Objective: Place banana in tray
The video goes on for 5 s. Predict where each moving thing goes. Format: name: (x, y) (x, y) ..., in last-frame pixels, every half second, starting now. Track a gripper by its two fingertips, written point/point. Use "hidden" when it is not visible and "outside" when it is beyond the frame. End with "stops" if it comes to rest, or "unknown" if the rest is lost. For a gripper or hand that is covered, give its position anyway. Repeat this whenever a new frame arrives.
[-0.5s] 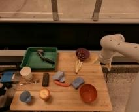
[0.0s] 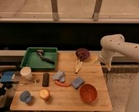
robot's right gripper: (94, 65)/(110, 70) (94, 65)/(110, 70) (94, 65)/(110, 70) (94, 65)/(110, 70) (92, 64)/(108, 68) (80, 62)/(94, 64) (72, 66)/(85, 65) (71, 68)/(84, 66) (73, 66)/(85, 65) (76, 67)/(83, 66) (80, 66)/(81, 66)

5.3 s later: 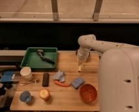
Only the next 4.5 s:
yellow banana bunch: (81, 64) (73, 60) (64, 57) (58, 54) (56, 55) (53, 55) (49, 56) (44, 57) (39, 58) (38, 58)
robot's right gripper: (81, 64)/(81, 64) (81, 59)/(82, 59) (72, 56)/(72, 56) (60, 56)/(61, 56) (61, 56)/(61, 56) (56, 56)/(56, 56) (49, 57)/(49, 57) (41, 59)/(42, 59) (39, 60)/(43, 60) (37, 59)/(45, 59)

